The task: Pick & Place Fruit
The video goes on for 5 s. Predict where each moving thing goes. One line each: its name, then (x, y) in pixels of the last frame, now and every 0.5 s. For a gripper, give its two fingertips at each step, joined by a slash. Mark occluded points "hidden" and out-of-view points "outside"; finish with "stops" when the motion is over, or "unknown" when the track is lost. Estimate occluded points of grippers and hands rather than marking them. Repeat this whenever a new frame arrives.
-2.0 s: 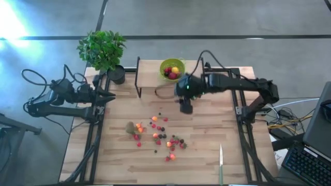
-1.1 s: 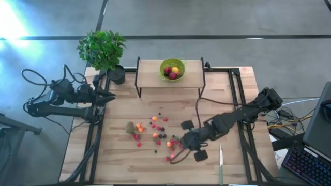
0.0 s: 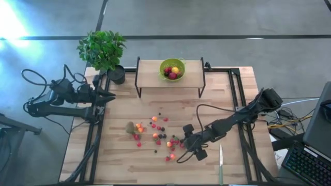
red strawberry: (183, 146) (183, 146) hidden hidden hidden (165, 119) (167, 95) (169, 70) hidden hidden hidden
blackberry: (182, 141) (182, 141) hidden (185, 127) hidden hidden hidden (186, 128) stops
robot's right gripper: (186, 151)/(182, 143) (183, 152)/(180, 144) (183, 152)/(180, 145) (184, 150)/(183, 146) (185, 150)/(183, 146) (176, 133)/(174, 129) (169, 97)/(168, 92) (174, 74)/(175, 70) (177, 70)/(178, 66) (178, 70)/(180, 65) (178, 76)/(179, 70)

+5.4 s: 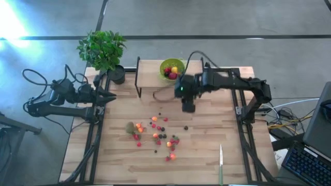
blackberry: (186, 128) (186, 128) hidden hidden hidden hidden hidden hidden (171, 83) (173, 74) hidden
robot's right gripper: (182, 100)/(182, 95) (185, 120)/(184, 115) (185, 130)/(185, 124) (185, 131)/(184, 125) (185, 131)/(185, 125) (185, 130)/(185, 127) (185, 130)/(185, 127) (182, 129)/(181, 126) (170, 101)/(170, 96) (170, 74)/(171, 70) (174, 71)/(175, 68)

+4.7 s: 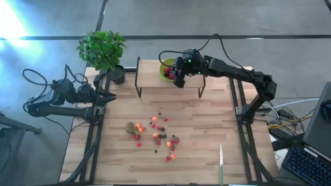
robot's right gripper: (171, 72)/(172, 68) (175, 71)/(176, 67) (176, 70)/(177, 67) (175, 71)/(178, 65) (174, 96)/(174, 90) (177, 124)/(176, 120) (179, 138)/(177, 134) (180, 141)/(176, 134) (179, 145)/(175, 137) (179, 146)/(175, 139) (180, 146)/(177, 142)

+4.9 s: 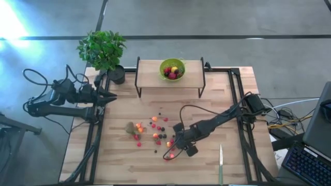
red strawberry: hidden hidden (179, 145) (175, 125) (170, 93) (170, 75) (172, 70) (174, 64) (172, 65) stops
robot's right gripper: (179, 146)/(176, 141) (182, 146)/(181, 144) (183, 145)/(183, 145) (180, 132)/(180, 132) (173, 95)/(173, 94) (171, 70)/(171, 70) (178, 64)/(178, 64) (178, 65)/(178, 65) (177, 67)/(179, 63) (176, 86)/(176, 81) (177, 123)/(175, 120)

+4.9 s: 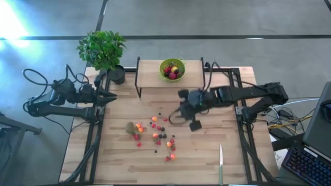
robot's right gripper: (176, 117)/(175, 113) (177, 141)/(176, 139) (178, 153)/(175, 150) (177, 157)/(172, 152) (177, 159)/(170, 153) (176, 159)/(170, 155) (174, 159)/(171, 156) (176, 163)/(170, 158) (174, 164)/(169, 160) (174, 163)/(170, 160) (172, 158)/(169, 155)

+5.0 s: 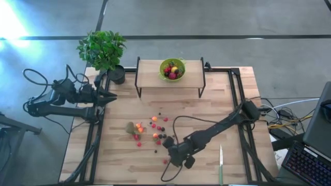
orange-red cherry: hidden (173, 129) (174, 88) (175, 67) (176, 65) stops
robot's right gripper: (172, 158)/(169, 155) (172, 130)/(170, 126) (174, 85)/(174, 80) (176, 69)/(178, 65) (174, 72)/(177, 64) (174, 72)/(177, 65) (170, 93)/(170, 87) (170, 114)/(169, 110) (172, 127)/(171, 125) (174, 143)/(172, 138) (174, 155)/(171, 149)

